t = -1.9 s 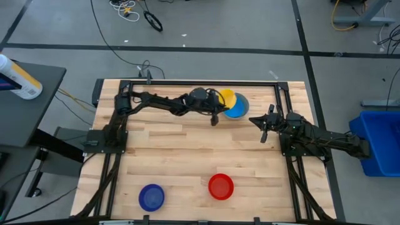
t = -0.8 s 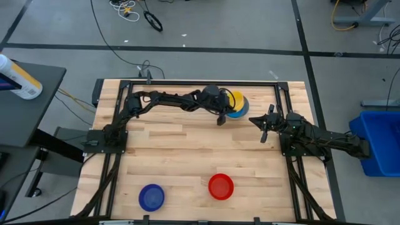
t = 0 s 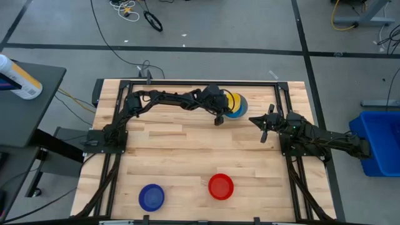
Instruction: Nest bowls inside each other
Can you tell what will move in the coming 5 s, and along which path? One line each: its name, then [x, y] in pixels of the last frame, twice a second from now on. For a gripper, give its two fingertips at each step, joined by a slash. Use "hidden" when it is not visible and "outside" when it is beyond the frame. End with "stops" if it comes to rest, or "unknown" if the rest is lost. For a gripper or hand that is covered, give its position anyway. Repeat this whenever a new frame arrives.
large gray bowl: [234, 106] [234, 106] [232, 106] [229, 105] [228, 106] stops
robot's left gripper: [233, 112]/[233, 112] [232, 111]/[232, 111] [234, 116]/[234, 116] [228, 114]/[228, 114] [229, 113]/[229, 116] [228, 108]/[228, 118] [228, 106]/[228, 116] [226, 102]/[226, 112] [220, 98]/[219, 110] [185, 110]/[186, 123] [179, 147]/[178, 160]

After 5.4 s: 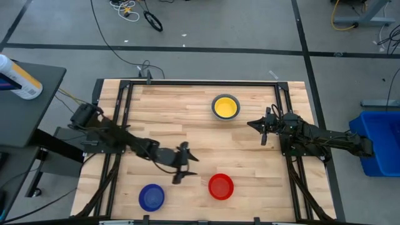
red bowl: [221, 186] [221, 186] [221, 186] [221, 186] [221, 186] [221, 186] [219, 185] [219, 185] [220, 183] [227, 168] [227, 144]
robot's left gripper: [199, 162]/[197, 174] [209, 162]/[208, 173] [222, 168]/[222, 178] [221, 170]/[221, 180] [219, 168]/[220, 178] [218, 168]/[220, 178] [218, 172]/[219, 181] [219, 172]/[221, 181] [221, 171]/[221, 171] [233, 158]/[233, 158] [228, 130]/[228, 130]

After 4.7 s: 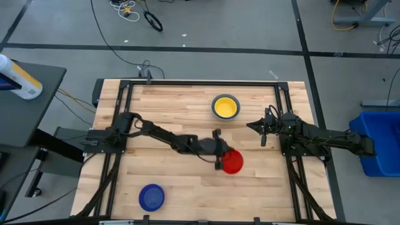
red bowl: [231, 161] [224, 133] [222, 124] [221, 121] [226, 115] [230, 109] [227, 107] [226, 108] [223, 109] stops
robot's left gripper: [234, 148]/[234, 148] [226, 120]/[226, 120] [223, 111]/[223, 111] [222, 109]/[222, 109] [225, 101]/[225, 101] [230, 102]/[230, 102] [227, 99]/[227, 99] [224, 100]/[224, 100] [221, 102]/[221, 102] [220, 102]/[220, 102] [223, 101]/[224, 105]
robot's right gripper: [246, 125]/[247, 125] [246, 125]/[246, 124] [249, 139]/[249, 139] [253, 133]/[252, 133] stops

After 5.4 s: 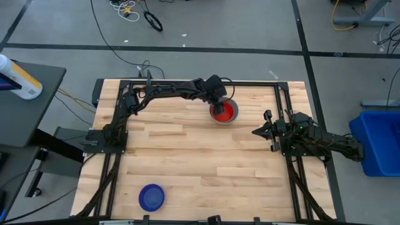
dark blue bowl: [151, 198] [151, 198] [151, 198] [151, 198] [151, 198] [151, 198] [151, 198] [156, 198] [174, 176] [193, 145] [212, 123]
robot's left gripper: [222, 97]/[225, 105] [218, 109]/[219, 119] [194, 130]/[196, 141] [171, 168]/[173, 179] [153, 178]/[157, 188] [152, 182]/[156, 191] [152, 181]/[156, 190] [155, 186]/[155, 188] [175, 165]/[175, 165] [198, 132]/[198, 132] [214, 110]/[214, 110]

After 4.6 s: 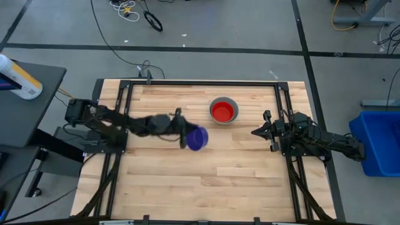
dark blue bowl: [197, 138] [216, 119] [222, 106] [219, 107] [219, 107] [219, 108] [219, 110] stops
robot's left gripper: [199, 127]/[199, 127] [218, 108]/[218, 108] [223, 97]/[223, 97] [220, 99]/[220, 100] [219, 99]/[219, 99] [220, 102]/[220, 102] [220, 104]/[220, 104] [220, 105]/[220, 105] [219, 103]/[219, 104] [219, 103]/[219, 105] [218, 99]/[219, 106]

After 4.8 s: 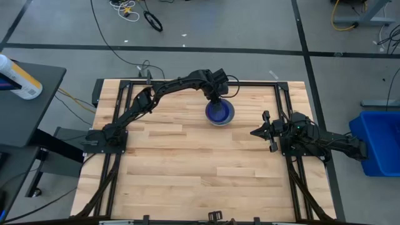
robot's left gripper: [218, 101]/[219, 105] [218, 94]/[219, 103] [217, 88]/[217, 99] [203, 90]/[203, 103] [178, 116]/[180, 128] [168, 129]/[169, 140] [163, 124]/[165, 135] [156, 120]/[157, 128] stops
robot's right gripper: [251, 133]/[250, 133] [251, 133]/[250, 133] [251, 133]/[250, 133] [251, 133]/[250, 133] [251, 133]/[250, 133] [250, 134]/[250, 133] [250, 134]/[250, 133] [250, 134]/[250, 133] [249, 134]/[249, 134] [250, 115]/[250, 114] [250, 115]/[250, 115]

